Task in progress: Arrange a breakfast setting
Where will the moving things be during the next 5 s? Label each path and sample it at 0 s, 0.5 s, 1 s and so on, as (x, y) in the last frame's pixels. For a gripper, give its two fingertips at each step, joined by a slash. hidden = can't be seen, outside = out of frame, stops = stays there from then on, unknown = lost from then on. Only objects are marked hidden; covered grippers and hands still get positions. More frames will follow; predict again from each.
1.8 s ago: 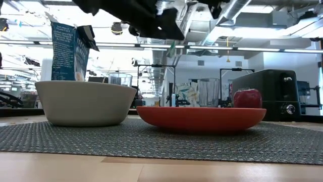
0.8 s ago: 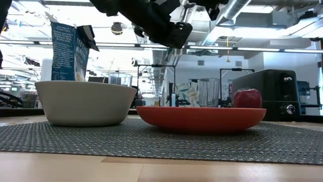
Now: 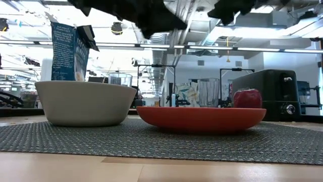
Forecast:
spoon with white and green handle: (186, 6) (184, 10) (182, 15) (182, 18) (188, 37) (184, 44) (173, 41) (168, 39) (165, 40) stops
robot's left gripper: (186, 27)/(187, 26) (192, 24)/(191, 22) (193, 22)/(192, 19) (194, 28)/(193, 24) (183, 54)/(186, 48) (168, 41)/(178, 38) (164, 49)/(176, 49) (160, 47)/(169, 49) (161, 49)/(167, 51) (161, 50)/(166, 52) (162, 50)/(164, 51)
robot's right gripper: (216, 6)/(208, 15) outside outside outside (187, 1)/(187, 2) (181, 24)/(182, 25) (176, 22)/(177, 23) (174, 20)/(175, 21) (172, 22)/(172, 23) stops

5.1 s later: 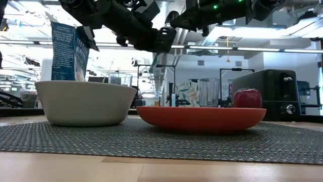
spoon with white and green handle: (164, 41) (161, 42) (127, 46) (85, 54) (34, 77) (18, 102) (18, 112) (21, 114) (24, 117) (28, 118) (29, 120)
white bowl: (86, 103) (86, 103) (86, 103) (86, 103) (86, 103) (86, 103) (90, 103) (99, 103) (101, 103) (107, 104) (106, 104)
orange plate: (201, 118) (201, 118) (201, 118) (201, 118) (201, 118) (201, 118) (201, 118) (202, 118) (204, 119) (214, 119) (211, 119)
red apple: (247, 104) (247, 104) (247, 104) (247, 104) (247, 104) (247, 104) (247, 104) (248, 104) (249, 104) (255, 103) (255, 104)
robot's left gripper: (162, 50)/(164, 51) (161, 48)/(162, 48) (143, 32)/(145, 32) (81, 59)/(82, 58) (29, 83)/(31, 82) (28, 104)/(31, 103) (41, 117)/(44, 116) (42, 117)/(45, 116) (41, 128)/(45, 127) (43, 126)/(49, 124) (42, 127)/(49, 124)
robot's right gripper: (172, 23)/(173, 24) (175, 16)/(178, 20) (201, 12)/(201, 17) (215, 42)/(212, 46) (224, 59)/(218, 62) (243, 68)/(233, 72) (244, 70)/(234, 73) (244, 72)/(234, 75) stops

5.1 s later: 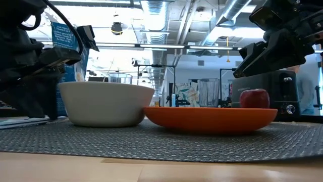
spoon with white and green handle: (29, 121) (31, 121) (31, 121) (31, 121) (31, 121) (32, 120) (34, 120) (34, 120) (37, 120) (39, 120) (39, 120)
orange plate: (210, 119) (203, 119) (203, 119) (203, 119) (204, 119) (203, 118) (201, 118) stops
red apple: (254, 104) (252, 104) (251, 104) (250, 104) (250, 104) (245, 104) (238, 105) (234, 105) stops
gray woven placemat: (167, 139) (165, 139) (165, 140) (165, 140) (165, 140) (164, 138) (163, 135) stops
robot's left gripper: (42, 127)/(51, 123) (41, 114)/(53, 109) (35, 104)/(41, 99) (12, 112)/(11, 108) outside outside outside (22, 105)/(24, 107) (34, 119)/(35, 122) (47, 116)/(48, 119) (56, 114)/(58, 117)
robot's right gripper: (245, 73)/(234, 76) (245, 74)/(234, 76) (297, 96)/(278, 102) (303, 114)/(296, 115) (296, 141)/(292, 141) (277, 130)/(275, 130) (273, 115)/(271, 115) (269, 102)/(266, 103) (266, 101)/(264, 102) stops

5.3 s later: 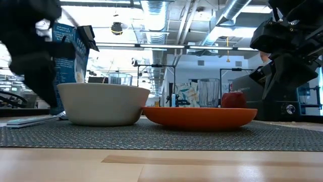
robot's left gripper: (57, 105)/(57, 107) (98, 44)/(96, 40) (131, 23)/(131, 22) (112, 16)/(112, 16) (94, 25)/(94, 25) (86, 40)/(86, 40) (80, 39)/(80, 39) stops
robot's right gripper: (266, 99)/(263, 100) (247, 49)/(244, 51) (248, 25)/(246, 27) (261, 31)/(259, 32) (262, 35)/(261, 37) (260, 47)/(259, 49) (259, 52)/(258, 53) (259, 47)/(257, 48) stops

